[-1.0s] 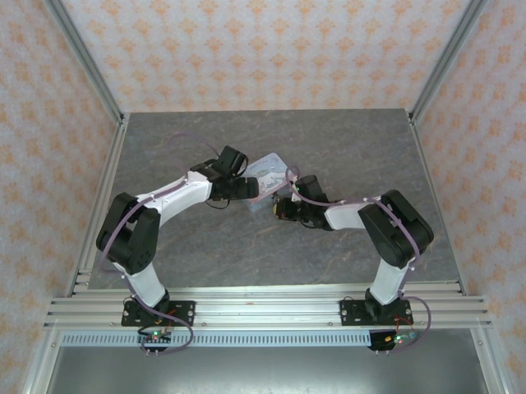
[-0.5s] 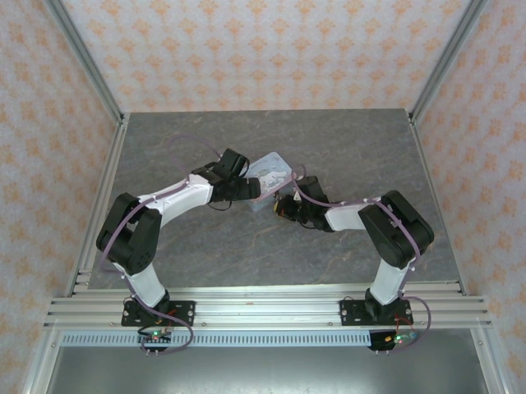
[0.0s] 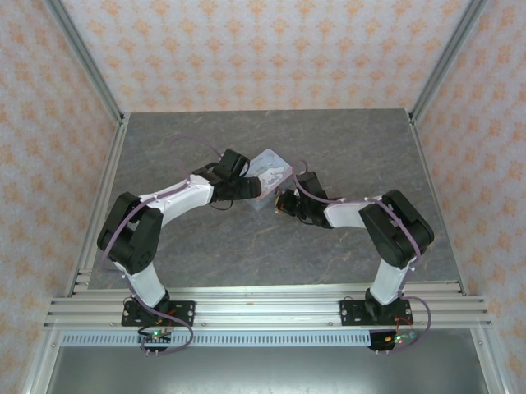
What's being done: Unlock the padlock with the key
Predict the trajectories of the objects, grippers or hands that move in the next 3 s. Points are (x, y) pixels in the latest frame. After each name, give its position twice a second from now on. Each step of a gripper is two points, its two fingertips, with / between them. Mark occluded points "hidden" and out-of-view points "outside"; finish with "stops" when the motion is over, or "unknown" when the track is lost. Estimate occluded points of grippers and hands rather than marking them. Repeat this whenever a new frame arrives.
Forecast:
small blue padlock: (279, 199) (279, 189) (292, 189) (303, 202) stops
small metal key: (277, 209) (279, 200) (290, 198) (297, 207) stops
robot's left gripper: (232, 192)/(254, 190) (236, 191)/(257, 188) (236, 191)/(256, 188) (231, 196)/(256, 192) (180, 166)/(212, 158) (142, 192)/(173, 185) (149, 188)/(178, 182)
robot's right gripper: (279, 202)/(279, 202) (282, 189)/(282, 189) (291, 189)/(291, 189) (302, 201)/(312, 208) (326, 174)/(351, 187) (376, 172)/(404, 187) (363, 186)/(390, 195)

